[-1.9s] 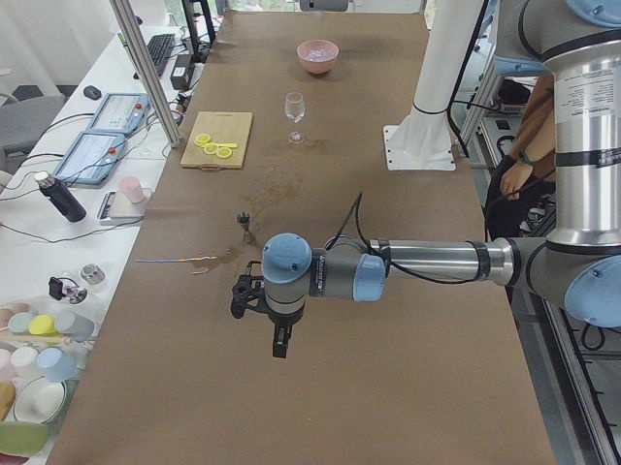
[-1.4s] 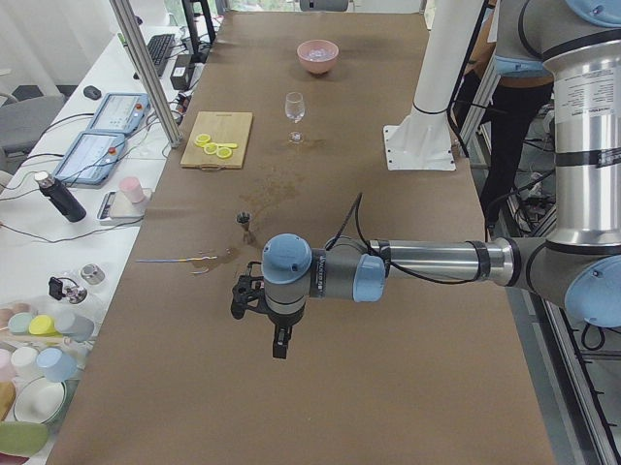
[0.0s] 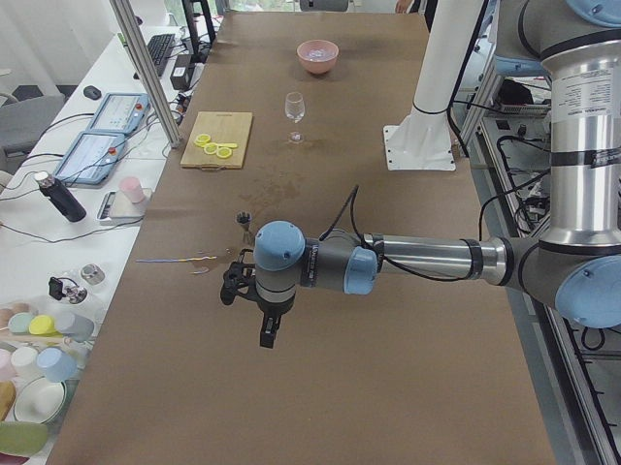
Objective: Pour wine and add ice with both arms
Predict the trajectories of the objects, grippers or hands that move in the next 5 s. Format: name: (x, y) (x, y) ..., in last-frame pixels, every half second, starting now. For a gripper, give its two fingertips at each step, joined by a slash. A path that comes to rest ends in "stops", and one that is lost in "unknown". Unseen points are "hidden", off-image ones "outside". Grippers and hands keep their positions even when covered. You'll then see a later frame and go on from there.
robot's left gripper: (269, 340)/(278, 305) (261, 311)/(268, 277) (252, 265)/(258, 233) (258, 231)/(261, 204) (271, 216)/(271, 193) (269, 222)/(268, 202) (262, 228)/(259, 209) (257, 232)/(254, 214) (254, 236)/(251, 218) (251, 238)/(248, 221) (245, 238)/(242, 221)

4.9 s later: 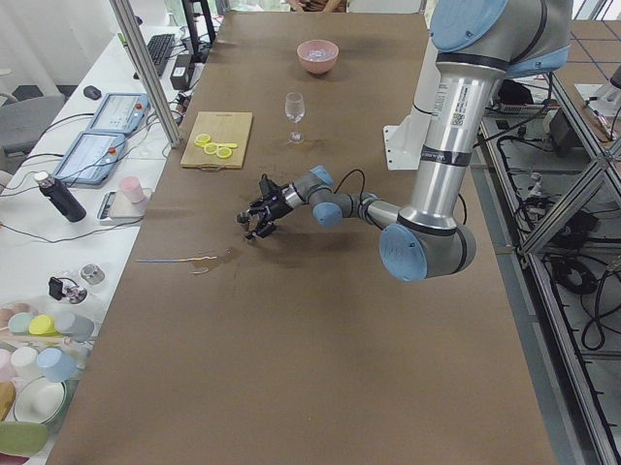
steel jigger: (246, 228) (246, 228) (247, 226) (250, 187) (254, 148) (272, 126) (293, 108) (308, 94) (310, 92) (313, 89) (313, 87)
robot's left gripper: (247, 238)/(243, 220) (243, 240)/(240, 225) (240, 235)/(239, 230) (235, 208)/(235, 204) (246, 159)/(245, 155) (270, 129)/(270, 125) (292, 114)/(292, 110) (304, 101)/(305, 98) (308, 94)/(309, 91) (310, 94)/(312, 91) (310, 98)/(312, 95)

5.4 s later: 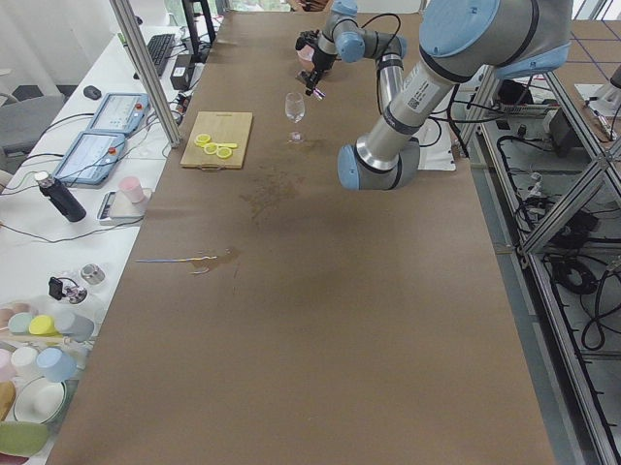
steel jigger: (310, 86) (309, 90) (309, 91) (310, 90) (310, 89) (308, 88) (307, 87) (299, 93) (287, 102) (272, 115) (255, 130)
robot's left gripper: (308, 96)/(310, 93) (306, 100)/(308, 98) (308, 102)/(310, 100) (309, 100)/(312, 99) (308, 97)/(311, 97) (305, 98)/(309, 98) (305, 97)/(309, 98) (302, 92)/(305, 91) (286, 104)/(288, 102) (271, 125)/(271, 122) (252, 141)/(251, 137)

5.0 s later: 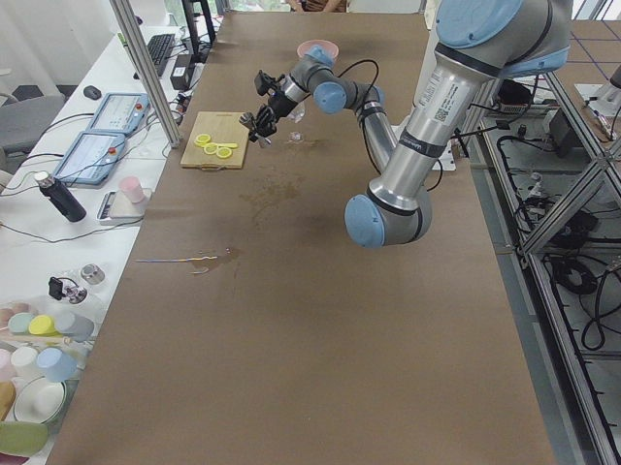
steel jigger: (255, 130) (260, 149) (265, 169) (270, 189) (271, 197) stops
robot's left gripper: (252, 141)/(251, 138) (253, 169)/(251, 165) (266, 191)/(264, 188) (265, 199)/(263, 195) (265, 205)/(263, 200) (267, 207)/(263, 198) (270, 202)/(264, 188) (277, 193)/(272, 177) (271, 181)/(269, 164) (243, 193)/(246, 176) (220, 206)/(228, 188)
robot's right gripper: (305, 8)/(305, 2) (305, 8)/(305, 1) (304, 7)/(304, 1) (305, 7)/(304, 1) (304, 7)/(304, 1) (304, 7)/(304, 1) (304, 7)/(304, 1) (303, 6)/outside (301, 5)/outside (304, 17)/(302, 11) (314, 34)/(309, 27)

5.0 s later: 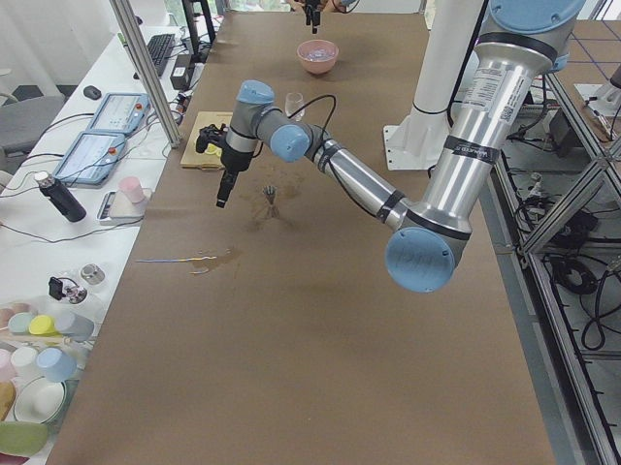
clear ice cube: (317, 53) (317, 53) (317, 53) (317, 53) (317, 53) (317, 53) (309, 51) (297, 48) (292, 58) (294, 75) (295, 81)
robot's left gripper: (220, 207)/(228, 189) (223, 216)/(229, 197) (229, 219)/(234, 200) (228, 218)/(234, 199) (228, 217)/(233, 198) (228, 215)/(233, 196) (223, 218)/(229, 199) (213, 231)/(224, 211) (215, 243)/(228, 220) (213, 252)/(225, 228) (211, 254)/(223, 230)
robot's right gripper: (315, 35)/(309, 27) (321, 46)/(314, 38) (322, 54)/(314, 46) (322, 58)/(315, 51) (322, 58)/(317, 52) (320, 57)/(317, 54) (312, 48)/(310, 46) (297, 44)/(296, 43) (290, 56)/(291, 56) (294, 80)/(295, 79) (296, 88)/(297, 88)

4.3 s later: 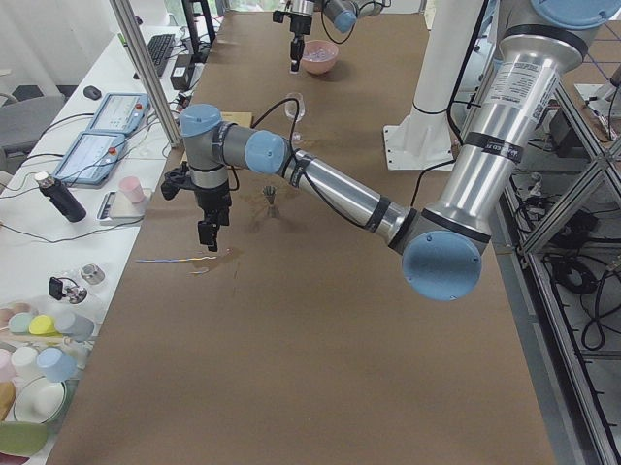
clear ice cube: (294, 73) (295, 79) (295, 85) (296, 93) (295, 104) (295, 115) stops
robot's left gripper: (214, 250)/(225, 226) (212, 254)/(223, 230) (211, 255)/(222, 231) (211, 255)/(222, 231) (211, 255)/(221, 231) (208, 256)/(219, 230) (216, 286)/(228, 257) (240, 325)/(249, 291) (245, 331)/(254, 297) (254, 343)/(261, 307) (263, 355)/(268, 318)
robot's right gripper: (293, 72)/(294, 71) (295, 87)/(297, 86) (295, 90)/(296, 89) (294, 91)/(296, 90) (290, 83)/(294, 80) (293, 54)/(294, 46) (299, 30)/(297, 22) (302, 16)/(300, 8) (299, 13)/(299, 6) (301, 10)/(302, 3) (301, 8)/(302, 1)

